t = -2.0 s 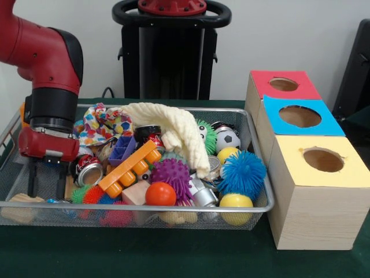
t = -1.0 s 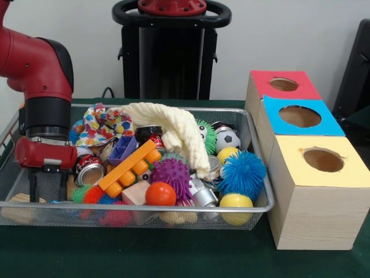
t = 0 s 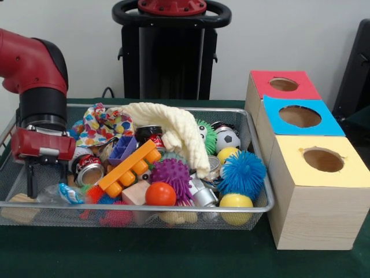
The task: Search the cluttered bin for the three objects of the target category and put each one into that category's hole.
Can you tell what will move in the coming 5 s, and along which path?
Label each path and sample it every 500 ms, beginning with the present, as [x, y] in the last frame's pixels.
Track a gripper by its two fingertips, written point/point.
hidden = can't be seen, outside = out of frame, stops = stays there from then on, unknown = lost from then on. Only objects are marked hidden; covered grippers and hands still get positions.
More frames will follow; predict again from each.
crushed clear plastic bottle: [61, 195] [64, 193] [77, 196] [81, 196] [74, 201] [69, 205] [69, 205] [69, 205] [69, 205] [64, 205] [55, 206]
gripper: [58, 199]/[35, 198] [58, 195]/[41, 194] [57, 198]/[55, 198] [58, 198]/[56, 198] [54, 199]/[54, 199] [56, 188]/[56, 188] [44, 181]/[44, 181] [56, 195]/[46, 195] [71, 198]/[46, 199] [67, 199]/[42, 200] [60, 199]/[35, 199]

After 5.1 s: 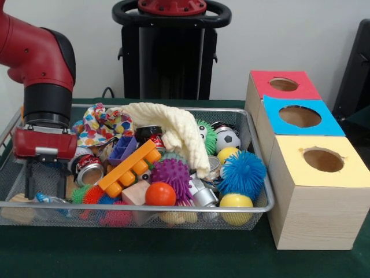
crushed black and red soda can: [88, 171] [88, 171] [88, 171] [88, 171] [94, 165] [90, 167] stops
gripper: [56, 198]/[30, 198] [41, 193]/[33, 193] [39, 192]/[35, 192] [46, 192]/[46, 192] [76, 178]/[76, 178] [55, 184]/[55, 184] [13, 184]/[13, 184] [7, 191]/[7, 191] [21, 196]/[21, 196] [37, 198]/[11, 197] [37, 198]/[11, 197]

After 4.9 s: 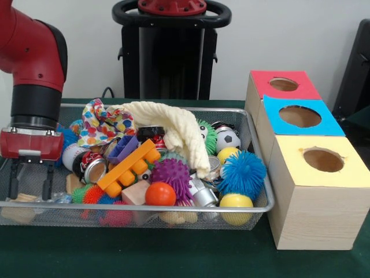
crushed clear plastic bottle: [51, 202] [50, 203] [51, 201] [51, 201] [49, 202] [40, 199] [34, 195] [48, 198] [52, 204] [54, 204] [65, 205]
gripper: [37, 198]/[11, 197] [43, 194]/[18, 194] [53, 190]/[28, 192] [52, 193]/[27, 195] [54, 205]/[30, 207] [43, 208]/[18, 210] [27, 207]/[15, 206] [12, 202]/[12, 202] [5, 204]/[5, 204] [16, 210]/[10, 211] [36, 212]/[11, 216]

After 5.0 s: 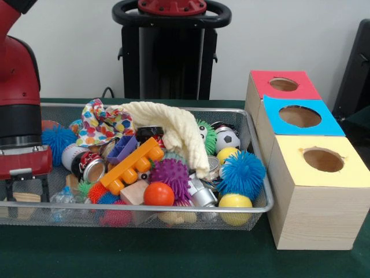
crushed black and red soda can: [88, 167] [88, 167] [89, 167] [89, 167] [90, 167] [90, 167] [90, 167] [90, 167] [90, 167] [90, 167] [92, 150]
gripper: [36, 212]/[11, 216] [38, 213]/[13, 217] [48, 211]/[23, 217] [54, 210]/[30, 217] [57, 208]/[33, 215] [59, 204]/[42, 211] [52, 207]/[52, 207] [51, 206]/[51, 206] [60, 202]/[38, 211] [60, 202]/[38, 211] [80, 182]/[62, 194]

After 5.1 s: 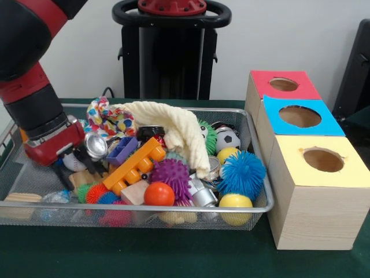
crushed clear plastic bottle: [59, 206] [59, 206] [59, 206] [58, 206] [58, 207] [58, 207] [59, 206] [68, 206] [61, 207] stops
crushed black and red soda can: [92, 148] [89, 156] [83, 173] stops
gripper: [84, 178]/[67, 191] [103, 157]/[89, 172] [86, 176]/[67, 189] [47, 199]/[22, 205] [50, 202]/[27, 208] [49, 201]/[25, 208] [52, 200]/[29, 207] [62, 198]/[39, 207] [55, 202]/[55, 202] [56, 202]/[56, 202] [67, 199]/[49, 207]

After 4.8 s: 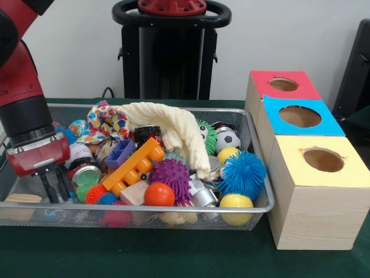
crushed clear plastic bottle: [61, 207] [60, 207] [58, 207] [57, 207] [56, 207] [55, 207] [44, 207] [34, 206] [34, 206] [38, 206] [40, 206]
wooden hexagonal block: [20, 207] [20, 207] [19, 207] [18, 207] [18, 207] [17, 207] [15, 207] stops
gripper: [57, 202]/[56, 203] [69, 198]/[47, 207] [68, 199]/[46, 208] [66, 200]/[43, 208] [65, 201]/[42, 209] [61, 203]/[38, 210] [47, 204]/[23, 209] [37, 204]/[12, 209] [25, 205]/outside [15, 206]/outside [41, 202]/[17, 209]

